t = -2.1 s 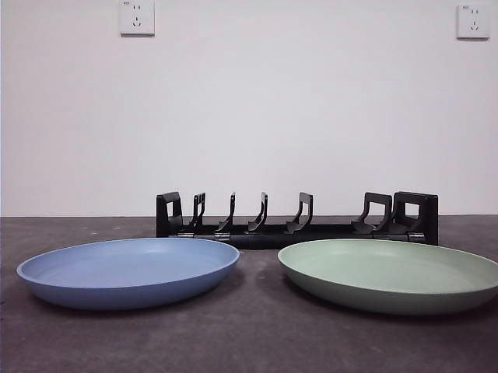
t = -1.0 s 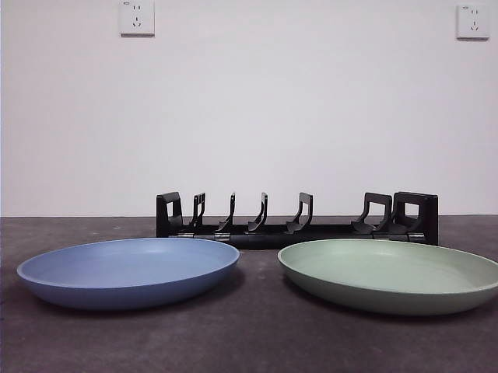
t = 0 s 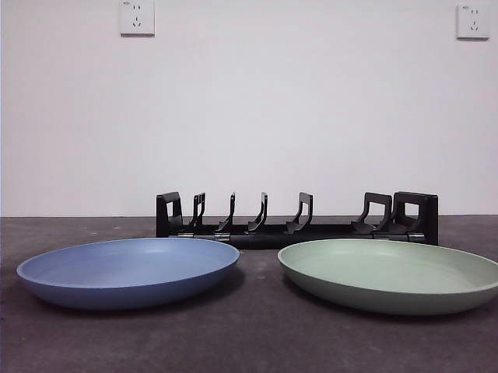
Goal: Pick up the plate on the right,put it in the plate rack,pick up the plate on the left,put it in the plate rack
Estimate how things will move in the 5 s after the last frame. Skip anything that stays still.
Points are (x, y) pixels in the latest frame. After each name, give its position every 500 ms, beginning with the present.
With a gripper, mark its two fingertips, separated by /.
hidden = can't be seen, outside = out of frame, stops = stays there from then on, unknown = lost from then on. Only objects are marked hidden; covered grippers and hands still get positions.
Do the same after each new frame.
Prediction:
green plate: (391, 276) (391, 276) (391, 276) (391, 276) (391, 276) (391, 276) (374, 276) (374, 276) (362, 166) (348, 69) (322, 45)
right gripper: outside outside (471, 79)/(496, 97) (443, 180)/(496, 198) (434, 237)/(496, 252) (452, 261)/(493, 263) (451, 266)/(465, 263) (452, 264)/(465, 260) (437, 159)/(450, 156) (430, 65)/(444, 71) (412, 42)/(426, 51)

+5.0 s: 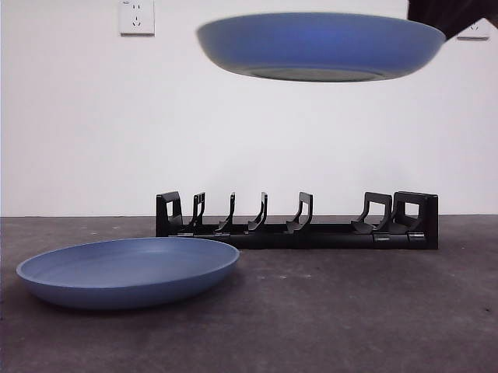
green plate: (321, 44) (291, 30) (291, 28) (281, 24) (268, 26) (253, 30) (241, 56) (238, 102) (232, 147) (226, 174) (226, 177)
left gripper: outside (178, 47)/(195, 0) (189, 38)/(195, 16) (195, 36)/(197, 26) (201, 31)/(203, 22) (224, 19)/(223, 11) (255, 29)/(250, 23) (254, 81)/(249, 76) (249, 126)/(245, 121) (243, 155)/(241, 149) (228, 136)/(238, 130)
right gripper: (411, 41)/(426, 51) (388, 37)/(401, 46) (387, 37)/(400, 46) (379, 37)/(389, 49) (352, 23)/(368, 48) (342, 0)/(372, 11) outside outside outside outside outside

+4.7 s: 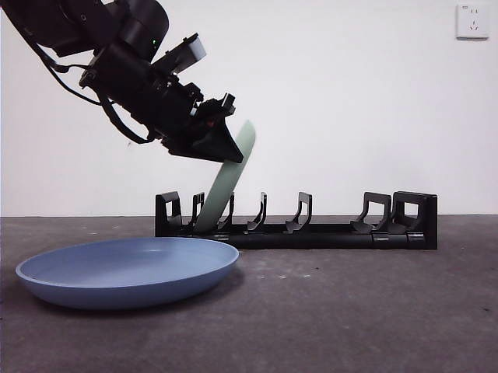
blue plate: (128, 273) (128, 273) (128, 273) (128, 273) (128, 273) (128, 273) (124, 274) (140, 179) (211, 48) (240, 8) (231, 23)
left gripper: (241, 161)/(240, 155) (219, 121)/(237, 115) outside outside outside outside outside outside (100, 19)/(124, 0) (120, 14)/(132, 0) (141, 9)/(145, 0)
right gripper: outside outside (326, 7)/(373, 30) (219, 164)/(271, 191) (207, 210)/(259, 230) (202, 247)/(248, 260) (216, 259)/(236, 262) (242, 172)/(250, 171) (315, 50)/(325, 56) (341, 24)/(351, 37) (328, 11)/(355, 36)

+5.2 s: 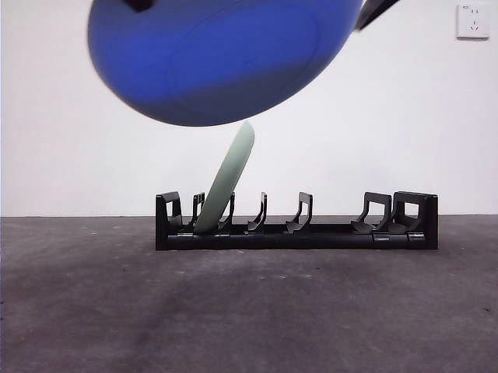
blue plate: (226, 33) (321, 3) (313, 58) (293, 130) (288, 162) (286, 172) (300, 183) stops
left gripper: (146, 8)/(149, 0) outside (334, 27)/(328, 23) (314, 118)/(310, 113) (308, 153)/(305, 148) (304, 170)/(302, 165) (321, 176)/(324, 169) (289, 85)/(314, 80) outside outside outside

